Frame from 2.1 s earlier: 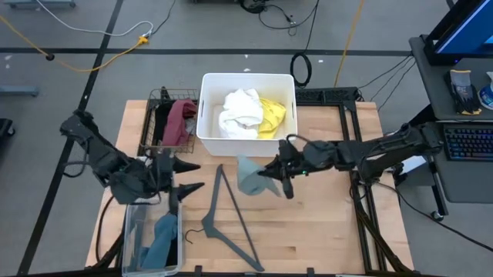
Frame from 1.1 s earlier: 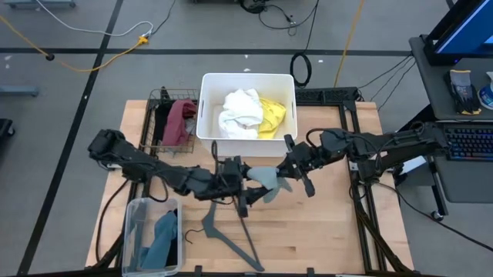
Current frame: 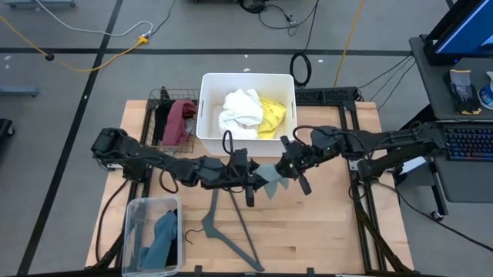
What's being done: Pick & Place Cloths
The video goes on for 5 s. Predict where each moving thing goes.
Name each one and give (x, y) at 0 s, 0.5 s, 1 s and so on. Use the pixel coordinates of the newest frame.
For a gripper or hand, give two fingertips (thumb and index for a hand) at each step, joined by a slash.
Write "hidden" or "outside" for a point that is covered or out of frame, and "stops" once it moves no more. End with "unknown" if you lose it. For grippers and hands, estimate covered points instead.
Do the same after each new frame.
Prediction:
light blue-green cloth: (269, 179) (270, 182) (267, 182) (252, 176) (230, 187) (218, 194) (202, 204) (182, 223) (163, 236) (156, 247) (153, 249)
robot's left gripper: (275, 170)/(276, 175) (274, 172)/(275, 177) (274, 174)/(274, 174) (257, 167)/(257, 168) (235, 175)/(235, 176) (224, 187)/(224, 188) (212, 196)/(212, 196) (192, 211)/(192, 211) (172, 219)/(173, 219) (163, 231)/(163, 231) (155, 231)/(156, 231)
robot's right gripper: (271, 177)/(271, 176) (274, 182)/(273, 180) (279, 192)/(277, 186) (290, 198)/(287, 190) (291, 193)/(290, 189) (291, 185)/(291, 185) (305, 178)/(305, 178) (313, 178)/(313, 178) (318, 173)/(318, 173) stops

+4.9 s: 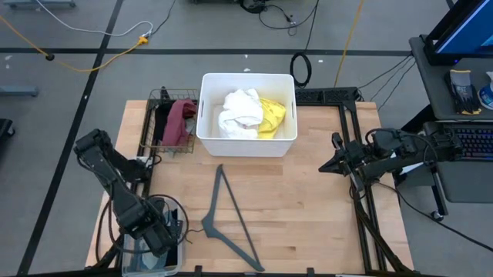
light blue-green cloth: (153, 249) (153, 247) (155, 245) (158, 241) stops
robot's left gripper: (155, 231)/(155, 231) (158, 232)/(158, 232) (153, 232)/(160, 233) (153, 222)/(167, 223) (174, 155)/(178, 162) (167, 137)/(171, 147) (189, 165)/(191, 178) (191, 144)/(191, 158) (179, 142)/(180, 155) (185, 148)/(186, 160) (189, 150)/(191, 161)
robot's right gripper: (318, 171)/(318, 171) (318, 171)/(318, 171) (318, 171)/(318, 171) (318, 171)/(318, 171) (319, 171)/(319, 171) (313, 176)/(313, 176) (309, 183)/(309, 183) (315, 184)/(315, 184) (316, 183)/(316, 183) (310, 183)/(310, 183) (309, 179)/(309, 178)

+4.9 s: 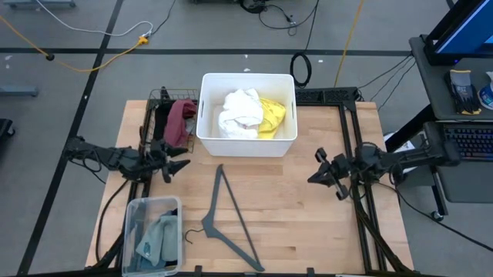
gloved human hand: outside outside outside outside outside outside outside outside (473, 205)/(451, 204) (465, 181)/(444, 182) (462, 175)/(441, 177)

